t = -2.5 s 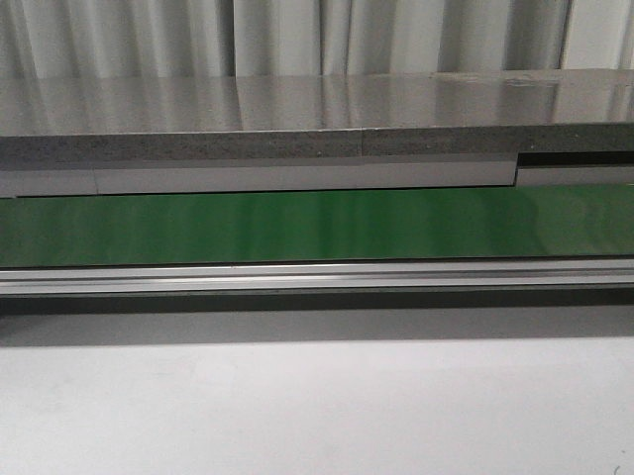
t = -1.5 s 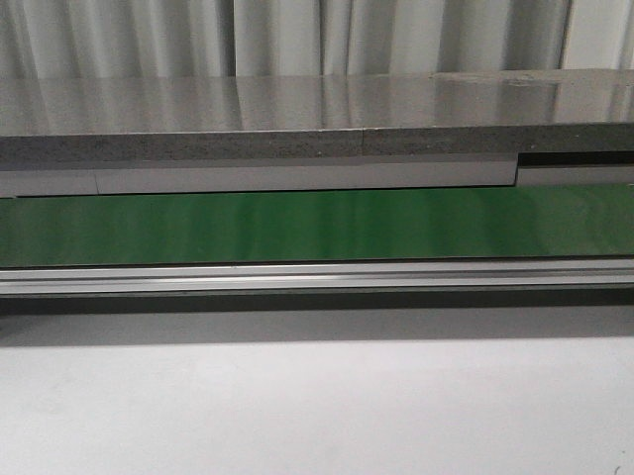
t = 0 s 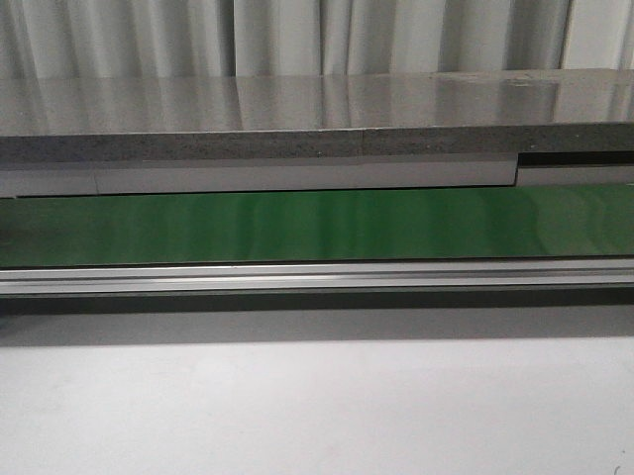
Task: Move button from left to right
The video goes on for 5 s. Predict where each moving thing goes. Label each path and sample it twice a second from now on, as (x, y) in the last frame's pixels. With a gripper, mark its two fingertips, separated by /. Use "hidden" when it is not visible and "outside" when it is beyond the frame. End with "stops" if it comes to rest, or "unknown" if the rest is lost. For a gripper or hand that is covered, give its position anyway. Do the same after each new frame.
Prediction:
black push button with yellow cap: hidden hidden (16, 213) (51, 213) (90, 212) (122, 212) (159, 211) (196, 210) (236, 209) (276, 208) (309, 207)

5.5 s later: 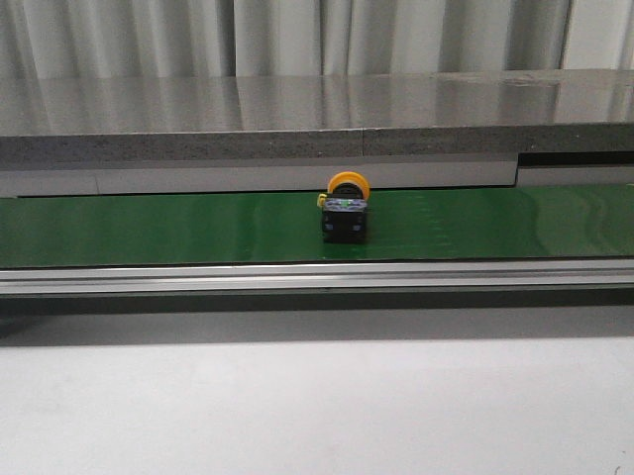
black push button with yellow cap: (346, 207) (386, 205) (428, 205) (471, 203) (487, 186) hidden hidden hidden hidden hidden hidden
robot's right gripper: outside (534, 105)/(624, 124) (434, 159)/(507, 161) (425, 212)/(491, 206) (444, 219)/(482, 215) outside outside outside outside outside outside

